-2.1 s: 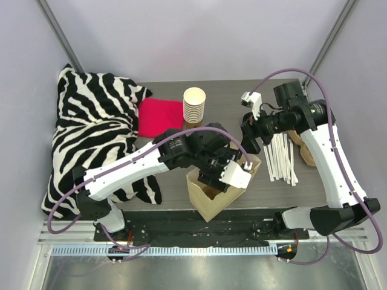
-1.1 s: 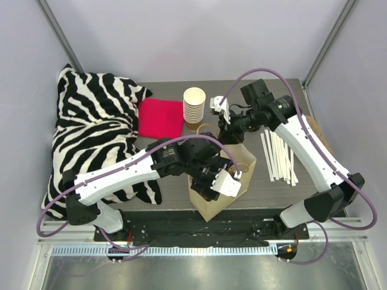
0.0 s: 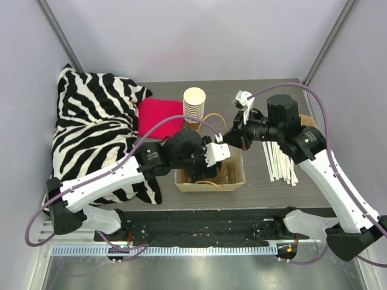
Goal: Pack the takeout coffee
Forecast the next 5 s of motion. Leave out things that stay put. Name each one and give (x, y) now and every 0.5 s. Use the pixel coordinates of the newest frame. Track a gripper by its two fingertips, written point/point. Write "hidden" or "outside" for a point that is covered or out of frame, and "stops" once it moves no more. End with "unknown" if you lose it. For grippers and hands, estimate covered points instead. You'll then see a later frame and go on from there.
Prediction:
tan paper bag: (210, 167) (204, 173) (202, 174) (201, 174) (199, 176) (194, 178) (191, 174) (189, 169) (188, 170) (186, 170) (186, 175)
brown coffee cup with black lid: (214, 170) (208, 176) (204, 177) (198, 173) (191, 176) hidden hidden hidden hidden hidden hidden
brown pulp cup carrier: (214, 175) (214, 178) (213, 178) (210, 177) (205, 181) (204, 182) (201, 178) (200, 173) (200, 174) (199, 175) (199, 179)
robot's left gripper: (207, 157)/(212, 175) (203, 167)/(204, 186) (202, 169)/(203, 187) (188, 163)/(195, 180) (187, 162)/(193, 180) (184, 165)/(189, 183) (177, 163)/(182, 180) (177, 150)/(184, 168) (175, 157)/(182, 174) (178, 156)/(184, 173) (179, 159)/(184, 175)
robot's right gripper: (220, 140)/(220, 140) (218, 153)/(225, 144) (212, 155)/(212, 154) (219, 160)/(219, 160) (215, 159)/(215, 159) (208, 163)/(208, 163) (206, 161)/(206, 161) (204, 158)/(204, 158) (202, 158)/(202, 158) (201, 160)/(201, 160) (201, 161)/(201, 161)

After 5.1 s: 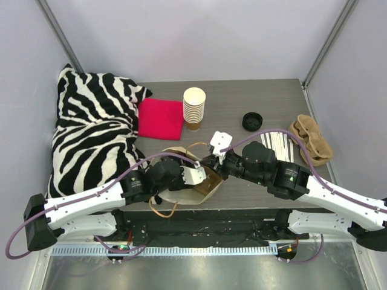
tan paper bag: (186, 176) (187, 177) (189, 178) (192, 177) (197, 171) (201, 166) (200, 165) (200, 165) (199, 166) stops
robot's left gripper: (178, 159)/(183, 175) (179, 160)/(184, 177) (177, 163)/(181, 180) (176, 166)/(180, 183) (180, 161)/(183, 177) (183, 157)/(185, 173) (182, 157)/(185, 172) (182, 156)/(185, 172) (182, 156)/(185, 172) (184, 154)/(187, 176) (182, 149)/(187, 172)
robot's right gripper: (201, 161)/(201, 161) (201, 161)/(201, 161) (202, 161)/(202, 161) (206, 159)/(206, 159) (211, 152)/(211, 152) (216, 148)/(216, 148) (213, 147)/(213, 147) (213, 146)/(213, 146) (212, 146)/(212, 146) (211, 145)/(211, 145) (211, 143)/(211, 143)

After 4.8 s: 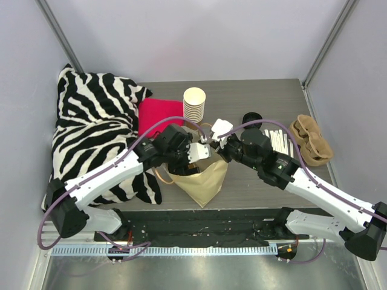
tan paper bag: (197, 167) (196, 167) (196, 167) (196, 166) (195, 165) (191, 163) (188, 161) (187, 159) (193, 152) (199, 148) (199, 147)
brown coffee cup with black lid: (190, 168) (188, 168) (187, 168) (186, 166) (185, 163) (183, 162) (181, 161) (181, 158) (186, 152) (190, 149) (191, 148)
robot's left gripper: (183, 151)/(187, 173) (182, 145)/(188, 168) (179, 137)/(189, 159) (173, 127)/(189, 147) (164, 118)/(184, 136) (146, 102)/(171, 112) (141, 105)/(165, 112) (141, 108)/(164, 114) (144, 111)/(167, 117) (143, 113)/(165, 117) (138, 112)/(162, 116)
robot's right gripper: (211, 143)/(211, 143) (211, 142)/(211, 142) (211, 142)/(211, 142) (211, 141)/(211, 141) (211, 141)/(211, 141) (208, 142)/(208, 142) (204, 142)/(204, 142) (204, 139)/(204, 138) (209, 133)/(209, 133) (209, 130)/(218, 114) (207, 110)/(224, 91)

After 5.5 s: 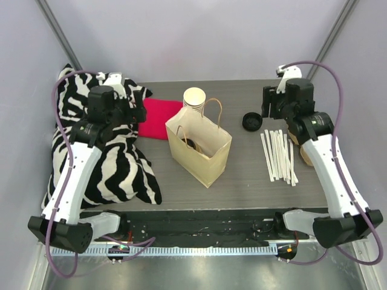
white wrapped straw: (267, 157) (267, 157) (267, 157) (267, 157) (267, 156) (268, 124) (250, 56) (214, 93) (202, 125) (200, 140) (199, 147)
robot's left gripper: (123, 112)/(146, 111) (126, 121)/(147, 120) (130, 126)/(151, 124) (133, 125)/(153, 123) (135, 124)/(154, 122) (136, 123)/(155, 121) (133, 120)/(153, 118) (128, 121)/(148, 118) (128, 122)/(149, 120) (129, 123)/(149, 121) (126, 105)/(146, 105)
robot's right gripper: (262, 107)/(279, 106) (259, 143)/(267, 142) (261, 140)/(266, 140) (261, 143)/(266, 142) (263, 144)/(263, 144) (269, 105)/(269, 105) (252, 31)/(252, 31) (186, 79)/(186, 79) (192, 111)/(192, 111) (192, 118)/(200, 110) (204, 78)/(225, 66)

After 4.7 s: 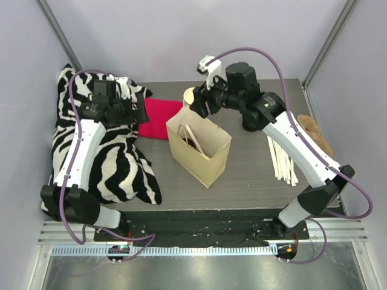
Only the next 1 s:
robot's left gripper: (128, 121)/(149, 119) (121, 108)/(140, 106) (121, 142)/(140, 141)
robot's right gripper: (190, 108)/(200, 98) (244, 70)/(267, 67) (262, 131)/(284, 131)

